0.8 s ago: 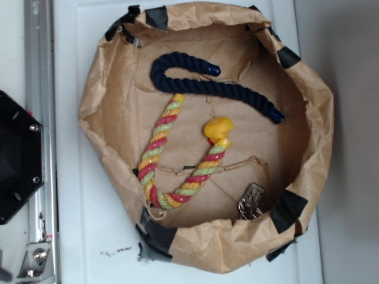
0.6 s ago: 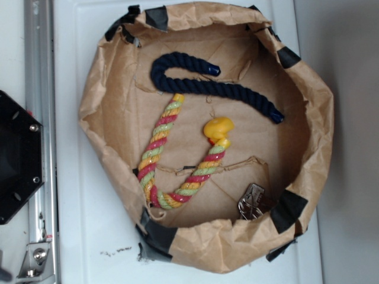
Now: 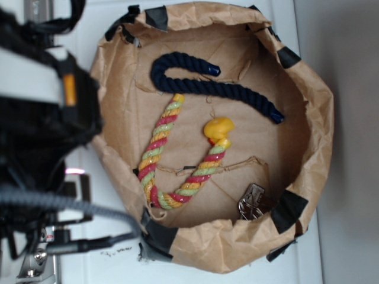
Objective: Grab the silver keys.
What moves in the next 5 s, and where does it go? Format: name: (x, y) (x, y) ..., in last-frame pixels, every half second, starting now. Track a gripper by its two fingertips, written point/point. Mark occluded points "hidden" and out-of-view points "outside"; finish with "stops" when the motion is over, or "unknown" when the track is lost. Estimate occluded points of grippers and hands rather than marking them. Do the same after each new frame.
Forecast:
robot's right gripper: (63, 104)/(71, 195) (90, 87)/(123, 157) (122, 104)/(169, 160) (123, 104)/(171, 159) (156, 120)/(205, 165) (173, 128)/(221, 167) (194, 133)/(240, 169) (202, 154)/(246, 191) (208, 175)/(253, 212) (219, 189)/(264, 227) (225, 198)/(271, 235)

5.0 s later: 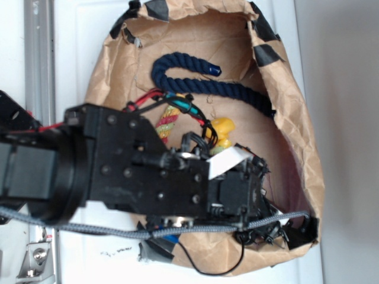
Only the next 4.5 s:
silver keys: hidden hidden hidden hidden (273, 235) (270, 223) (244, 161) (274, 191) (292, 198) (292, 197)
robot's right gripper: (225, 198)/(271, 235) (230, 199)/(275, 235) (226, 201)/(270, 238) (221, 209)/(261, 244) (231, 218)/(248, 233) (226, 213)/(236, 223) (202, 137)/(216, 149) (193, 147)/(209, 161) (216, 147)/(232, 162) (222, 144)/(237, 159)

